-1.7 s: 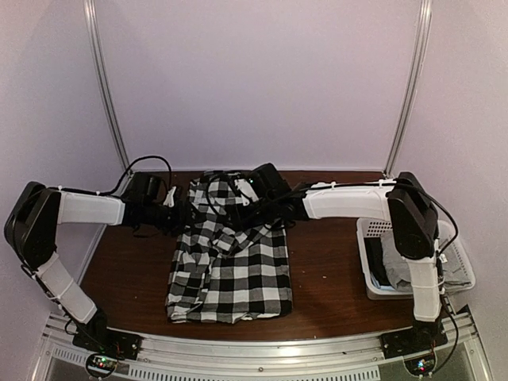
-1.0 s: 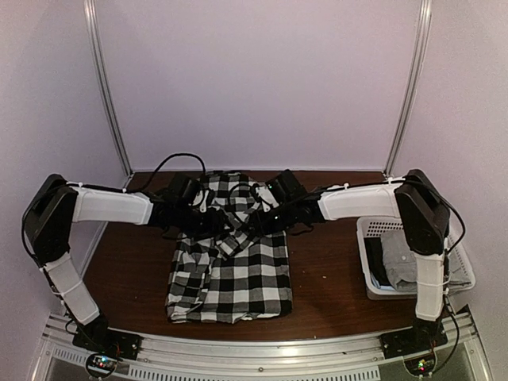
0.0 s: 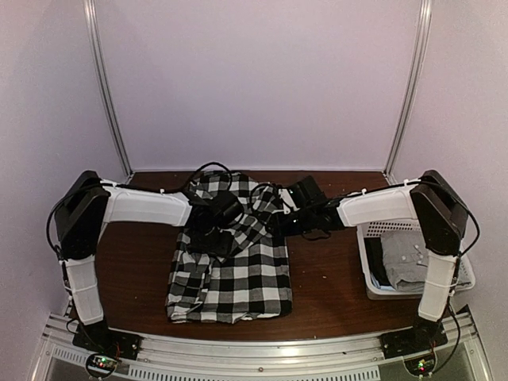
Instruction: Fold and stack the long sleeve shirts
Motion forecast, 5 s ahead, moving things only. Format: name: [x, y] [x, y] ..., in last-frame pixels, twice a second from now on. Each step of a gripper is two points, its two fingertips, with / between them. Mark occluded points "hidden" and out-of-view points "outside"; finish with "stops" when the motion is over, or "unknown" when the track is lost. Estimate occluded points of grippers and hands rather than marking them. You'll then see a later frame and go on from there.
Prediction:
black and white checkered shirt: [230, 252] [230, 252] [230, 252] [230, 252] [230, 252] [230, 251] [229, 249] [228, 247] [223, 245] [217, 243] [216, 243]
left gripper: [227, 259]/[216, 260] [224, 259]/[215, 263] [222, 259]/[215, 265] [220, 257]/[214, 263] [218, 255]/[214, 259] [214, 201]/[213, 205] [205, 141]/[203, 145] [203, 131]/[201, 135] [199, 120]/[196, 124] [194, 109]/[192, 113] [190, 111]/[187, 115]
right gripper: [265, 227]/[270, 236] [264, 228]/[269, 236] [263, 228]/[269, 237] [263, 229]/[268, 237] [263, 229]/[268, 237] [277, 231]/[282, 239] [290, 256]/[296, 265] [281, 286]/[286, 295] [268, 285]/[273, 293] [255, 284]/[259, 291] [240, 289]/[244, 295]

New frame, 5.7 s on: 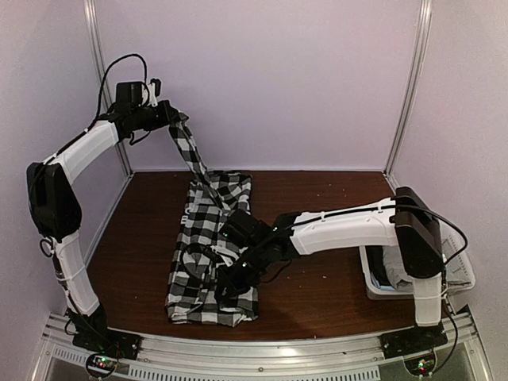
left gripper: [183, 117]/[180, 121] [181, 115]/[179, 119] [179, 118]/[177, 122] [174, 124]/[171, 128] [174, 128]/[171, 132] [175, 130]/[172, 134] [176, 131]/[174, 135] [179, 136]/[177, 140] [190, 156]/[188, 160] [208, 192]/[205, 196] [196, 184]/[193, 188]
right gripper: [216, 298]/[220, 304] [212, 302]/[216, 307] [226, 266]/[232, 276] [246, 267]/[251, 273] [249, 289]/[253, 296] [251, 303]/[255, 310] [245, 298]/[251, 304] [231, 288]/[238, 295] [232, 264]/[240, 272] [253, 218]/[260, 224] [247, 208]/[254, 215]

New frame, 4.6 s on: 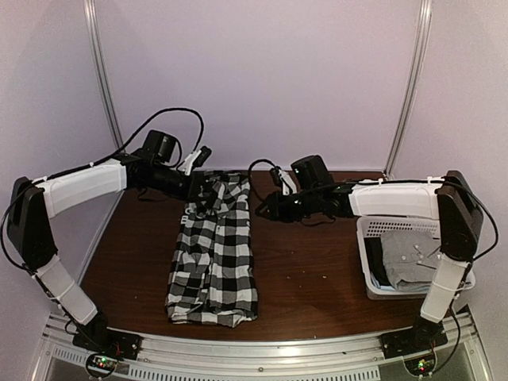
left gripper: [210, 197]/[208, 201] [194, 181]/[191, 185] [177, 166]/[174, 170] [168, 160]/[165, 164] [172, 159]/[169, 163] [180, 160]/[178, 164] [210, 192]/[206, 197] [242, 231]/[234, 239] [235, 236]/[220, 239] [211, 217]/[202, 223] [211, 217]/[205, 222]
right gripper: [256, 211]/[263, 217] [246, 208]/[253, 214] [236, 205]/[243, 211] [212, 201]/[221, 208] [194, 209]/[202, 216] [192, 217]/[200, 224] [234, 213]/[241, 222] [271, 209]/[278, 219] [265, 225]/[275, 235] [245, 258]/[256, 267] [247, 271]/[254, 283]

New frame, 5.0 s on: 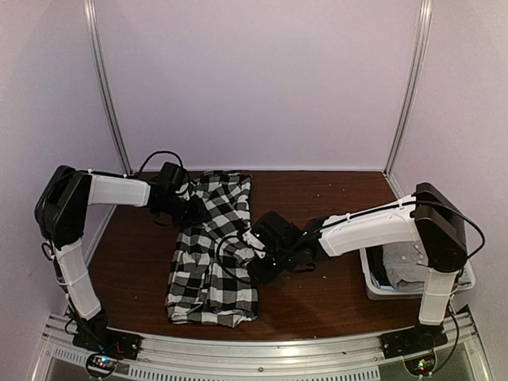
left gripper: [211, 217]/[206, 222] [209, 217]/[203, 222] [206, 216]/[201, 221] [204, 215]/[200, 220] [205, 216]/[200, 220] [202, 212]/[196, 218] [207, 199]/[199, 206] [209, 204]/[201, 211] [207, 210]/[201, 216] [204, 208]/[197, 212] [215, 196]/[208, 203]
right gripper: [247, 271]/[254, 284] [244, 267]/[252, 280] [242, 263]/[251, 276] [232, 261]/[244, 275] [220, 274]/[233, 286] [215, 280]/[227, 290] [231, 230]/[239, 237] [223, 213]/[231, 220] [218, 213]/[226, 221] [218, 206]/[226, 215] [229, 199]/[236, 206]

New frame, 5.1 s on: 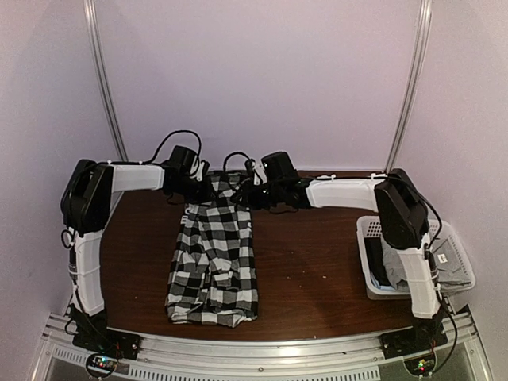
left gripper: [217, 194]/[210, 202] [224, 197]/[219, 203] [225, 195]/[219, 201] [216, 180]/[209, 186] [196, 212]/[188, 219] [186, 245]/[176, 253] [186, 265]/[178, 274] [186, 279]/[179, 287] [184, 279]/[179, 288] [185, 279]/[179, 288] [186, 284]/[181, 291]
right gripper: [231, 198]/[238, 205] [219, 244]/[226, 250] [234, 252]/[241, 258] [232, 247]/[240, 254] [222, 269]/[231, 278] [217, 275]/[226, 282] [228, 274]/[237, 282] [243, 273]/[251, 281] [252, 271]/[259, 279] [248, 269]/[253, 277] [246, 271]/[252, 278]

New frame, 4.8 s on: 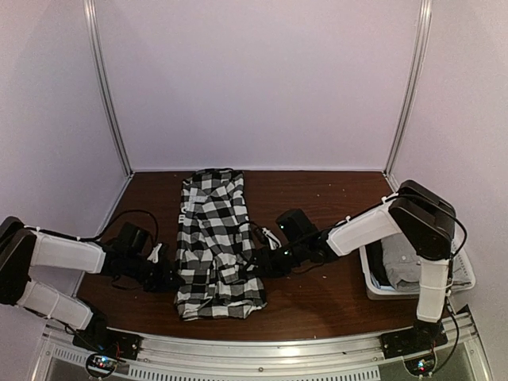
black and white checkered shirt: [216, 248] [216, 253] [216, 254] [216, 254] [215, 254] [215, 254] [215, 252] [212, 242] [210, 231] [209, 229] [209, 226]
left gripper: [185, 281]/[179, 289] [188, 290]/[183, 295] [188, 292]/[184, 296] [188, 292]/[184, 296] [188, 291]/[184, 295] [187, 289]/[184, 293] [187, 284]/[184, 288] [186, 264]/[183, 269] [187, 246]/[183, 251] [188, 248]/[182, 256] [189, 250]/[181, 261]
right gripper: [245, 269]/[251, 277] [249, 274]/[254, 280] [250, 278]/[255, 283] [244, 278]/[249, 283] [241, 277]/[246, 283] [240, 277]/[245, 283] [240, 273]/[244, 278] [234, 245]/[238, 250] [227, 223]/[231, 228] [229, 231]/[234, 238] [232, 238]/[237, 248]

